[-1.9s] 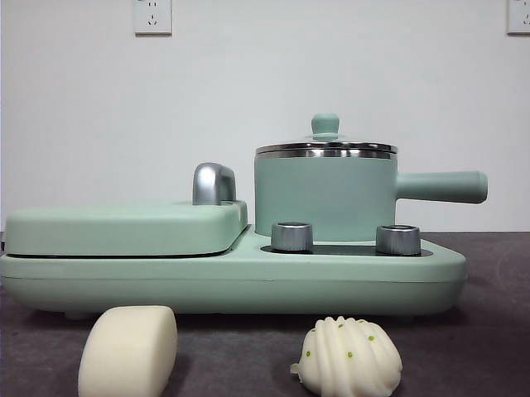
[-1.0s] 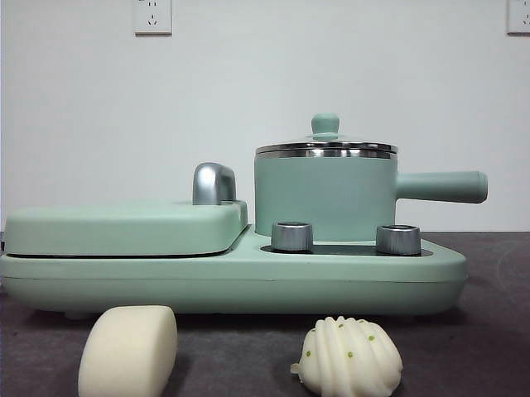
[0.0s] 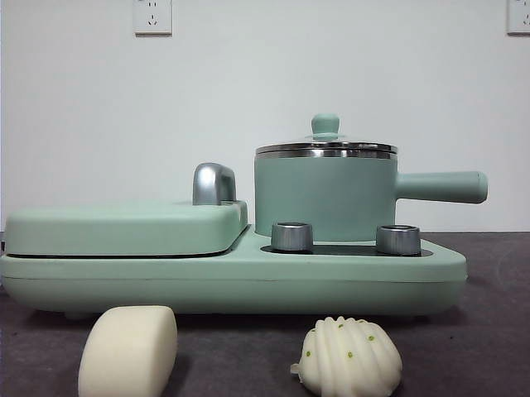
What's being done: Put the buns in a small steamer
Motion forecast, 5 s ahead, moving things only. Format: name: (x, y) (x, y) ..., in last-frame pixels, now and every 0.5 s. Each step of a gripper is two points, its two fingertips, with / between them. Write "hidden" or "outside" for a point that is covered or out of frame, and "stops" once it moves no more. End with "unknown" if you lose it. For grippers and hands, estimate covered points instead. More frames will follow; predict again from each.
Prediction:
left gripper: outside outside outside (94, 24)/(87, 28) (118, 32)/(92, 42) (175, 25)/(147, 40) (249, 30)/(220, 44) (306, 80)/(276, 90) (340, 105)/(308, 113) (347, 124)/(312, 128) (347, 129)/(325, 132)
right gripper: outside outside outside (435, 14)/(441, 17) (414, 39)/(436, 43) (412, 41)/(436, 45) (415, 43)/(439, 46) (414, 41)/(439, 47) (414, 40)/(439, 46) stops

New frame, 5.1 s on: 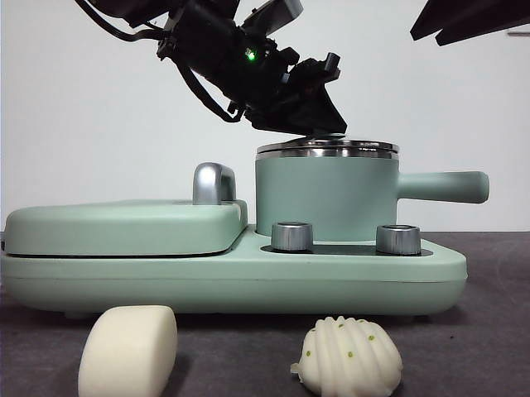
glass lid with green knob: (327, 142) (320, 116) (251, 63) (162, 59) (88, 50) (78, 40) stops
smooth white bun: (128, 354) (128, 354) (128, 354) (128, 354) (128, 354) (128, 354) (127, 355) (125, 355) (135, 235) (258, 96) (301, 94)
left gripper: (345, 129)/(330, 131) (338, 97)/(322, 100) (269, 34)/(252, 39) (184, 25)/(167, 32) (112, 19)/(95, 25) (99, 4)/(82, 11) stops
right gripper: (412, 36)/(437, 42) (412, 36)/(437, 42) (408, 34)/(432, 41) (351, 9)/(374, 22) (257, 36)/(286, 57) (150, 214)/(197, 204) (115, 319)/(167, 289) (114, 365)/(162, 331) (123, 228)/(184, 224) (244, 76)/(295, 97) (284, 77)/(326, 95)

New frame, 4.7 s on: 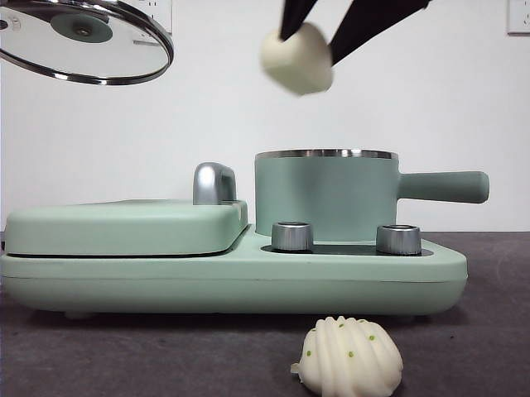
smooth white bun: (297, 59) (303, 116) (308, 172) (315, 190) hidden hidden hidden hidden hidden hidden hidden
ridged bun with green specks: (349, 358) (349, 358) (349, 358) (349, 358) (349, 358) (349, 358) (349, 358) (349, 358) (349, 358) (350, 355) (371, 197)
right gripper: (282, 38)/(331, 62) (284, 102)/(323, 116) (287, 165)/(316, 169) (283, 145)/(322, 152) (252, 14)/(302, 34) (212, 35)/(270, 60) (232, 172)/(292, 177) (291, 289)/(344, 268) (312, 356)/(364, 324) (325, 375)/(366, 342) (351, 206)/(399, 184)

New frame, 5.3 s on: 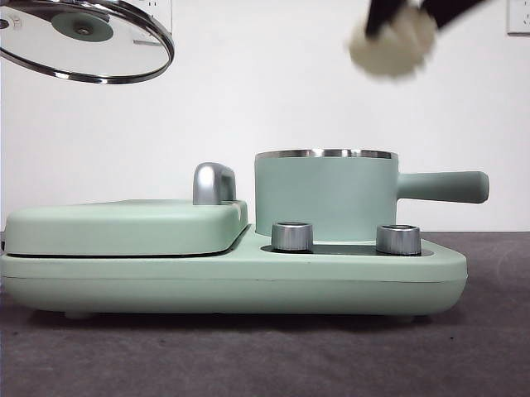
glass lid with green knob: (79, 36) (81, 45) (81, 47) (81, 47) (81, 47) (81, 47) (83, 48) (111, 53) (191, 53) (257, 88) (298, 110)
ridged bun with green specks: (392, 41) (354, 68) hidden hidden hidden hidden hidden hidden hidden hidden hidden
left gripper: (100, 1)/(84, 7) (104, 10)/(88, 16) (105, 12)/(89, 18) (105, 12)/(89, 18) (105, 12)/(89, 18) (105, 12)/(89, 18) (108, 13)/(91, 19) (138, 19)/(121, 26) (212, 23)/(196, 28) (278, 63)/(261, 68) (318, 89)/(302, 93)
right gripper: (370, 36)/(431, 25) (337, 64)/(379, 59) (326, 150)/(350, 153) (311, 146)/(344, 152) (297, 32)/(335, 41) (302, 20)/(341, 35) (363, 93)/(402, 99) (433, 45)/(473, 52) (462, 0)/(499, 9) (476, 0)/(513, 1) (476, 0)/(513, 3)

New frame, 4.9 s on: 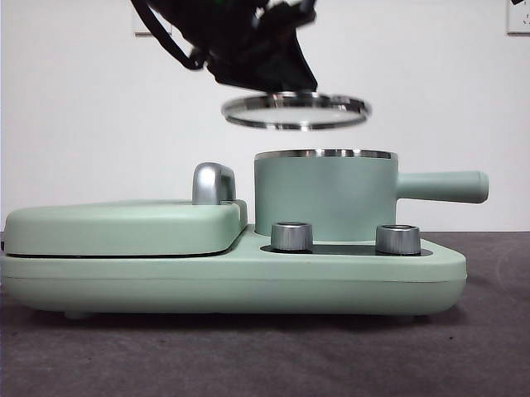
glass lid with green knob: (296, 108) (313, 125) (321, 131) (325, 137) (325, 139) stops
left gripper: (316, 86)/(301, 90) (331, 108)/(316, 111) (340, 113)/(324, 116) (343, 123)/(327, 126) (344, 126)/(328, 129) (344, 128)/(329, 131) (341, 127)/(320, 131) (331, 121)/(300, 128) (287, 89)/(250, 105) (203, 47)/(163, 69) (101, 31)/(62, 50)
right gripper: (476, 0)/(513, 3) (476, 0)/(513, 3) (476, 0)/(513, 3) (476, 0)/(513, 3) (476, 0)/(513, 3) (476, 0)/(513, 3) (476, 0)/(513, 3) (476, 0)/(513, 3) (467, 0)/(504, 5) (436, 14)/(474, 25) (393, 41)/(431, 56)

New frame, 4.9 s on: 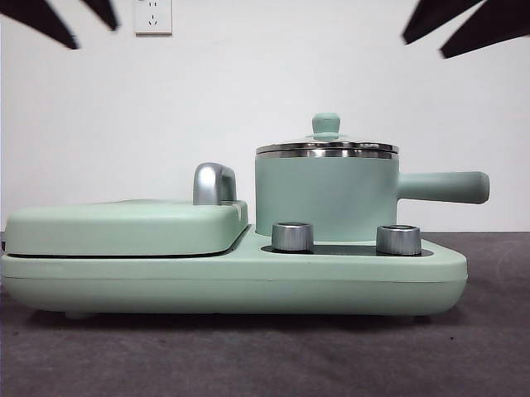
left gripper: (116, 28)/(77, 47) (45, 44)/(3, 61) (36, 53)/(4, 66) (23, 59)/(11, 65) (9, 59)/(4, 63) outside outside outside outside outside outside
right gripper: (405, 41)/(443, 55) (350, 44)/(387, 59) (354, 35)/(376, 45) (359, 39)/(368, 44) (360, 41)/(365, 44) (360, 41)/(365, 44) (360, 41)/(365, 44) (360, 41)/(365, 44) (360, 41)/(365, 44) (470, 36)/(475, 39) outside

